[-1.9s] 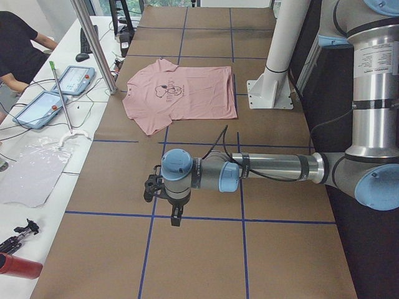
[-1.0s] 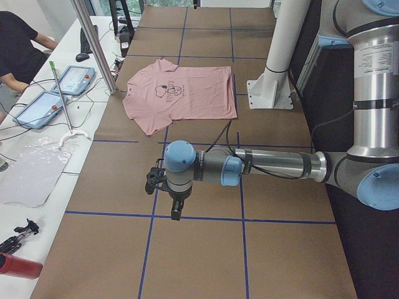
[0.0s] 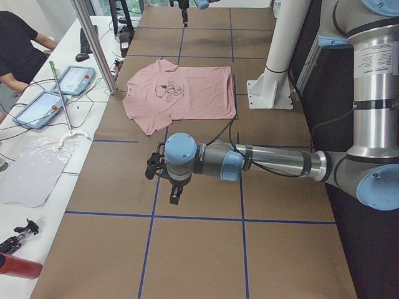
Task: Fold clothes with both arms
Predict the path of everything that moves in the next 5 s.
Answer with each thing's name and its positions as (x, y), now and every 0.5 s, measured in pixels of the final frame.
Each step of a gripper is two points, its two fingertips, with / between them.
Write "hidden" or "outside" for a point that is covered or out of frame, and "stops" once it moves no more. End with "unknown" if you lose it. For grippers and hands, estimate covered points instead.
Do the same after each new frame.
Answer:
robot's right gripper: (186, 29)/(184, 25) (168, 44)/(170, 39) (160, 58)/(163, 53) (160, 59)/(162, 55) (161, 61)/(163, 57) stops

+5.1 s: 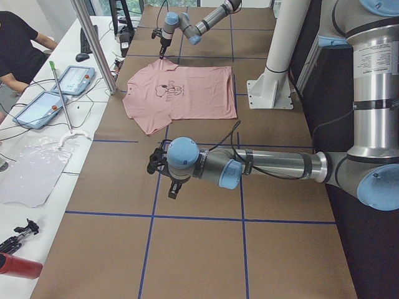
robot's left gripper: (175, 192)/(183, 171) (175, 192)/(184, 171) (176, 192)/(184, 171) (176, 192)/(184, 171) (169, 184)/(176, 163) (158, 147)/(161, 130) (154, 132)/(155, 119) (149, 136)/(150, 124) (148, 137)/(149, 128) (148, 137)/(148, 130) (148, 137)/(149, 131)
robot's right gripper: (162, 60)/(162, 60) (159, 61)/(159, 60) (157, 70)/(157, 69) (159, 77)/(159, 76) (157, 78)/(159, 75) (162, 72)/(165, 66) (168, 62)/(171, 57) (169, 57)/(173, 53) (171, 55)/(174, 51) stops

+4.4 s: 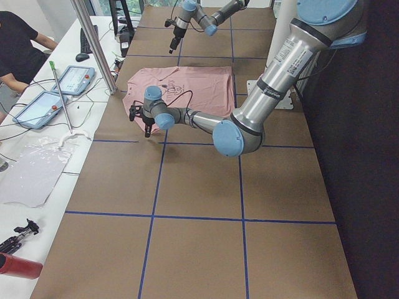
robot's left gripper: (148, 137)/(149, 130) (148, 137)/(149, 131) (148, 136)/(149, 132) (149, 128)/(149, 127) (161, 110)/(161, 109) (160, 102)/(160, 102) (155, 100)/(155, 100) (155, 96)/(155, 95) (158, 96)/(157, 89) (169, 94)/(167, 85) (172, 98)/(171, 88)
robot's right gripper: (171, 55)/(175, 51) (171, 54)/(175, 51) (171, 54)/(175, 51) (171, 54)/(174, 51) (173, 55)/(176, 52) (172, 55)/(176, 51) (172, 55)/(176, 51) (172, 55)/(176, 51) (174, 59)/(177, 55) (190, 69)/(194, 65) (212, 64)/(217, 60)

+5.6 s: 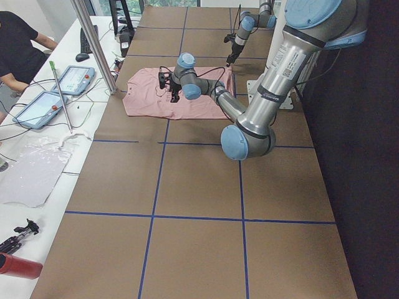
robot's left gripper: (172, 102)/(171, 92) (172, 104)/(171, 94) (172, 105)/(171, 95) (172, 106)/(171, 96) (174, 104)/(173, 93) (206, 99)/(202, 90) (233, 111)/(228, 104) (238, 118)/(233, 111) (238, 119)/(233, 113) (238, 120)/(234, 115) (236, 114)/(236, 114)

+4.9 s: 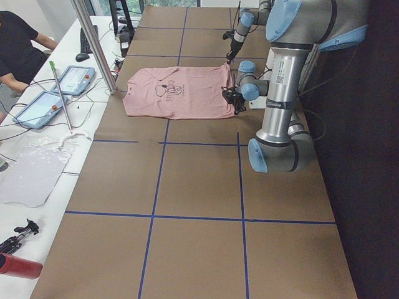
pink printed T-shirt: (180, 92) (181, 90) (179, 91) (178, 91) (177, 92) (171, 92) (169, 92) (168, 92) stops
robot's left gripper: (236, 114)/(236, 114) (237, 108)/(237, 108) (243, 101)/(243, 101) (238, 97)/(238, 97) (198, 101)/(198, 101) (173, 106)/(173, 106) (157, 109)/(157, 109) (151, 111)/(151, 111) stops
robot's right gripper: (228, 65)/(228, 65) (231, 63)/(231, 63) (237, 57)/(237, 57) (230, 54)/(230, 54) (200, 59)/(200, 59) (174, 57)/(174, 57) (162, 59)/(162, 59) (159, 62)/(159, 62) (157, 63)/(157, 63) (154, 63)/(154, 63) (152, 64)/(154, 63)

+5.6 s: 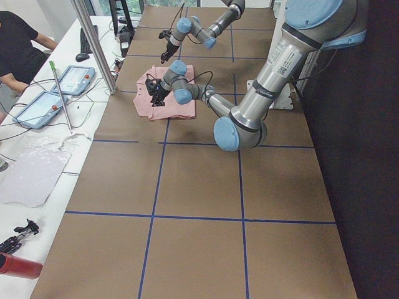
pink printed T-shirt: (166, 93) (166, 93) (166, 93) (166, 93) (166, 93) (168, 92) (174, 90) (198, 83) (208, 81) stops
robot's left gripper: (154, 106)/(152, 103) (156, 100)/(155, 96) (157, 99)/(155, 95) (157, 99)/(155, 95) (157, 99)/(155, 94) (157, 98)/(155, 94) (157, 96)/(156, 91) (161, 91)/(160, 87) (170, 93)/(168, 87) (192, 102)/(188, 96) (205, 109)/(201, 103)
robot's right gripper: (164, 64)/(168, 62) (185, 63)/(189, 61) (188, 66)/(193, 64) (188, 68)/(193, 65) (188, 68)/(193, 66) (191, 67)/(191, 67) (202, 62)/(202, 62) (235, 64)/(235, 64) (249, 65)/(250, 63) (227, 59)/(233, 56) (217, 58)/(223, 55)

